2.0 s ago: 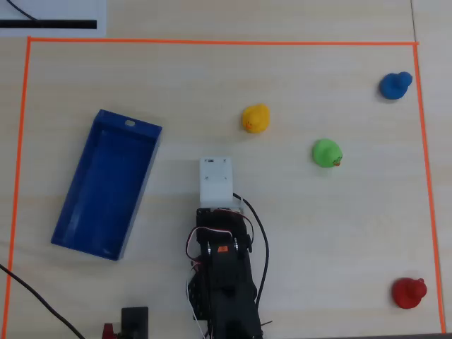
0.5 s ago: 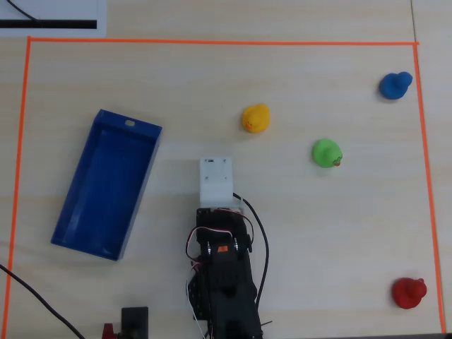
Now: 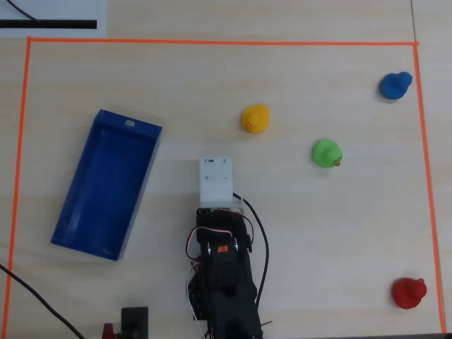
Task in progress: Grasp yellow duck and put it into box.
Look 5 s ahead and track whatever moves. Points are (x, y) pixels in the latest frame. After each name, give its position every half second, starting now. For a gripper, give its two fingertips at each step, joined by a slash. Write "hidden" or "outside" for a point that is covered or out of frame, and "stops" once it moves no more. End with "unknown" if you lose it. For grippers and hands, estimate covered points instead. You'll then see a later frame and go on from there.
yellow rubber duck: (256, 118) (256, 118) (256, 118) (256, 118) (256, 118) (256, 118) (256, 118) (259, 117) (260, 119) (214, 169) (130, 210)
gripper: (216, 211)/(213, 211) (216, 211)/(213, 211) (216, 211)/(213, 211) (209, 212)/(209, 212) (213, 196)/(213, 196) (233, 98)/(220, 94) (265, 113)/(245, 100) (270, 126)/(249, 113) (276, 127)/(271, 123) (219, 168)/(213, 167) (138, 209)/(132, 211)

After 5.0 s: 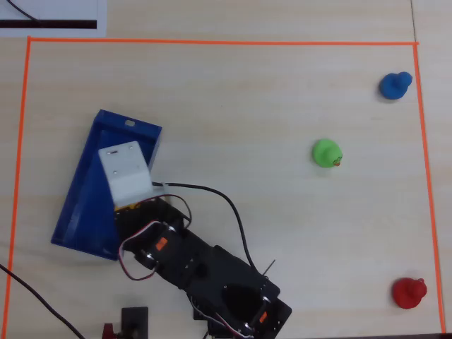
yellow rubber duck: (130, 210) hidden hidden (90, 213) stops
gripper: (138, 209)/(132, 211) (95, 201)/(89, 203) (100, 185)/(74, 192) (187, 146)/(187, 146) (216, 204)/(216, 204) (216, 211)/(216, 211) (216, 210)/(210, 210) stops

